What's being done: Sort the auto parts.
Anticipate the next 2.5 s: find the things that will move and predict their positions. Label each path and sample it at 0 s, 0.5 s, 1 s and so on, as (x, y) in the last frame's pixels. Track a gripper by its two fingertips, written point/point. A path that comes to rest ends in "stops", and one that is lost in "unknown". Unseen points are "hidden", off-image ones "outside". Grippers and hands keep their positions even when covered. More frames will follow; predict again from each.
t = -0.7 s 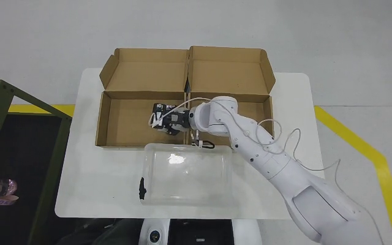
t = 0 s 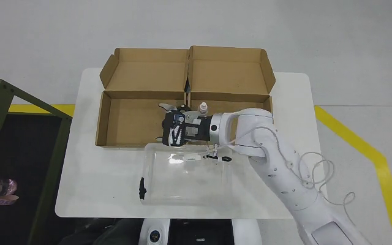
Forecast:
robot's right gripper: (158, 141)/(163, 105) (196, 144)/(215, 102) (231, 140)/(260, 104) (255, 131)/(290, 103) (263, 127)/(299, 102) (263, 127)/(299, 102)

